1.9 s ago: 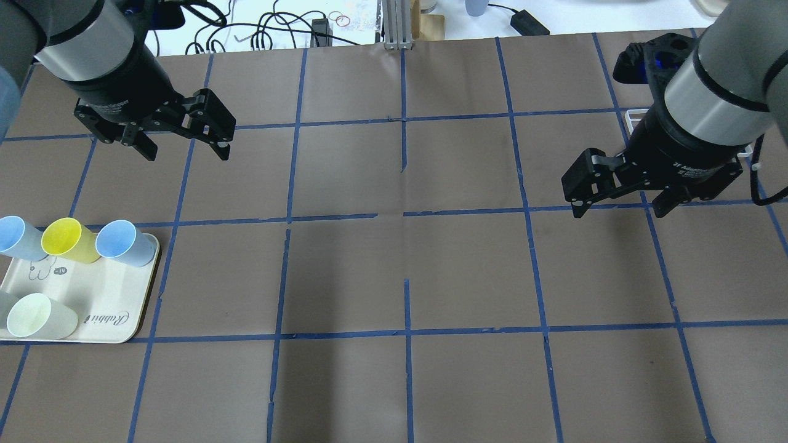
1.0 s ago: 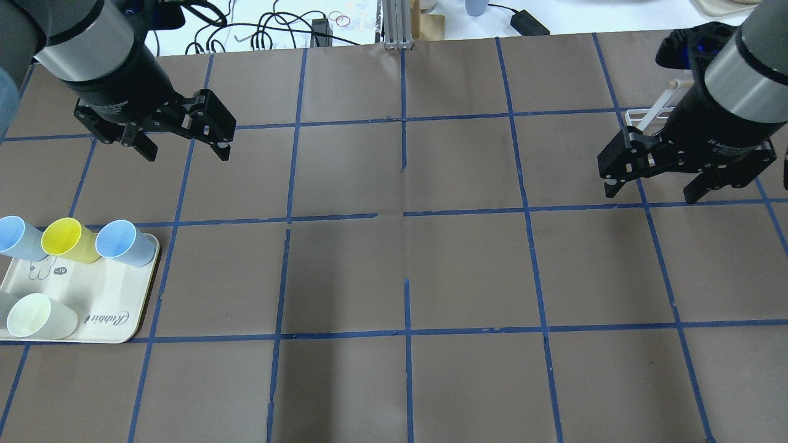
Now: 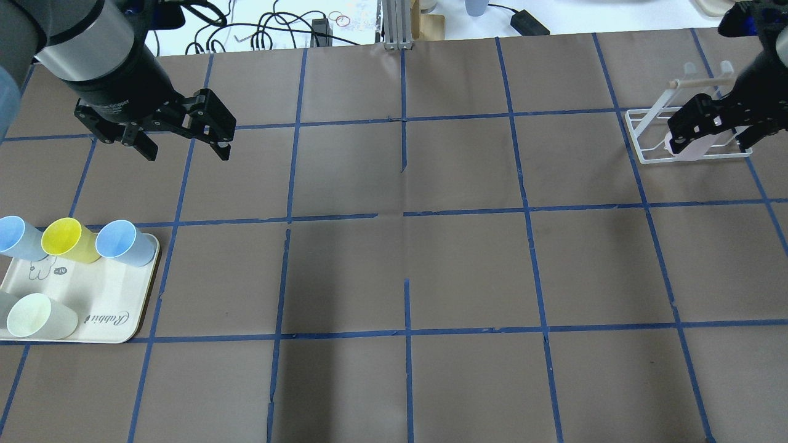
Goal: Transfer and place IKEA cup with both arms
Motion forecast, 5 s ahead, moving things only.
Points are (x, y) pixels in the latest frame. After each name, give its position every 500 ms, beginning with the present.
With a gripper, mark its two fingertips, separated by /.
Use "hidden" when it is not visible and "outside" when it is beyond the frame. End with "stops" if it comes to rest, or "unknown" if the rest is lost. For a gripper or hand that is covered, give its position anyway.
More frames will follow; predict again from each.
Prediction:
pink cup: (691, 135) (691, 135) (691, 135) (691, 135) (691, 135) (691, 135) (691, 134) (693, 132) (713, 117) (734, 103) (688, 109)
robot's right gripper: (682, 146)/(744, 140) (712, 138)/(765, 122) (704, 139)/(752, 122) (686, 136)/(730, 121) (682, 137)/(725, 122) (681, 137)/(723, 123) (682, 135)/(719, 122) (687, 132)/(718, 121) (705, 111)/(739, 99) (734, 94)/(772, 79) (687, 104)/(726, 93)

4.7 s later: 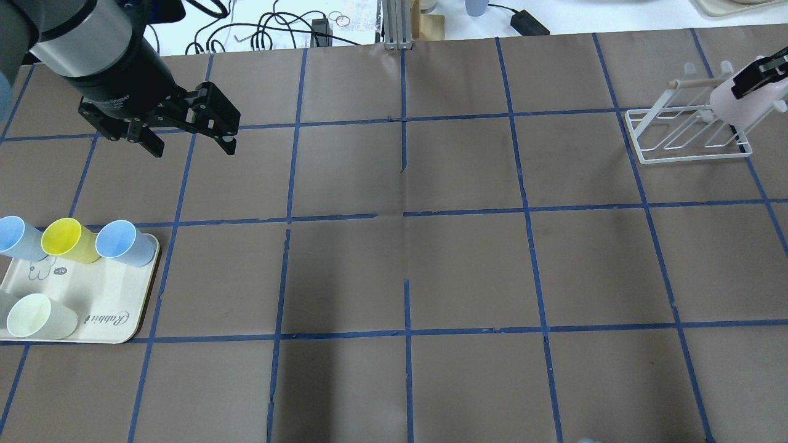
pink cup: (742, 98) (642, 118) (556, 132) (447, 143) (400, 107) (386, 97) (379, 94) (373, 93) (368, 95) (363, 96) (361, 97)
robot's left gripper: (159, 151)/(226, 147) (168, 161)/(225, 141) (221, 170)/(255, 131) (276, 189)/(294, 144) (307, 177)/(309, 126) (313, 157)/(303, 101) (317, 154)/(305, 98) (341, 159)/(332, 103) (344, 150)/(335, 98) (349, 136)/(344, 107) (349, 124)/(348, 115)
robot's right gripper: (733, 92)/(773, 77) (637, 109)/(677, 102) (533, 123)/(575, 123) (438, 129)/(478, 143) (390, 87)/(422, 122) (390, 73)/(406, 120) (385, 62)/(395, 115) (374, 66)/(386, 119) (367, 66)/(379, 120) stops

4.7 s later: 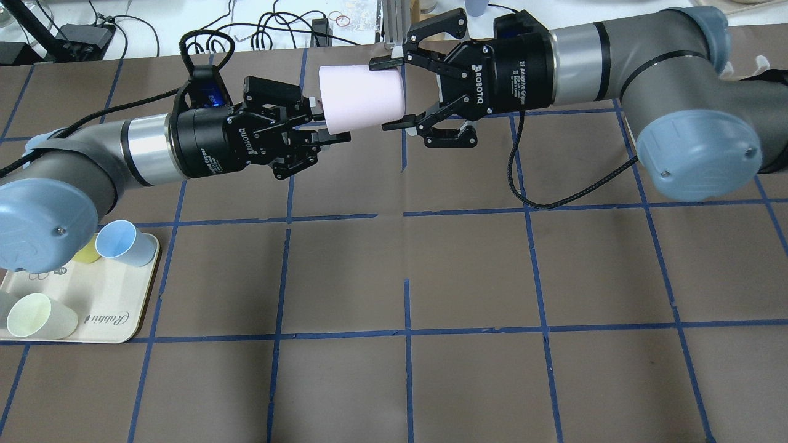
pink cup: (361, 97) (361, 97) (362, 93) (359, 106) (314, 172) (207, 245) (121, 278) (90, 299) (88, 312) stops
robot's left gripper: (349, 133)/(345, 107) (349, 120)/(348, 118) (348, 119)/(348, 116) (340, 132)/(340, 130) (289, 212)/(290, 211) (179, 252)/(181, 252) (83, 282)/(85, 282) (59, 304)/(60, 304) (62, 312)/(63, 312) stops
robot's right gripper: (367, 68)/(379, 122) (367, 68)/(379, 122) (377, 52)/(392, 127) (435, 18)/(442, 97) (493, 71)/(516, 133) (539, 129)/(583, 175) (555, 158)/(620, 182) (554, 181)/(623, 191) (560, 196)/(630, 206) (565, 187)/(637, 197) (568, 175)/(640, 186)

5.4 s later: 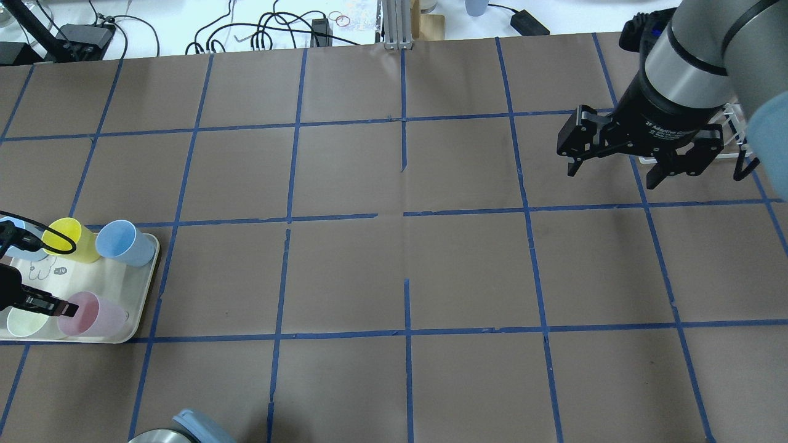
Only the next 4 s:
robot's left gripper: (67, 316)/(69, 316) (71, 317)/(72, 318) (72, 318)/(74, 318) (64, 315)/(80, 321) (46, 298)/(67, 305) (49, 251)/(83, 258) (98, 195)/(158, 194) (130, 156)/(197, 154) (156, 155)/(223, 152)

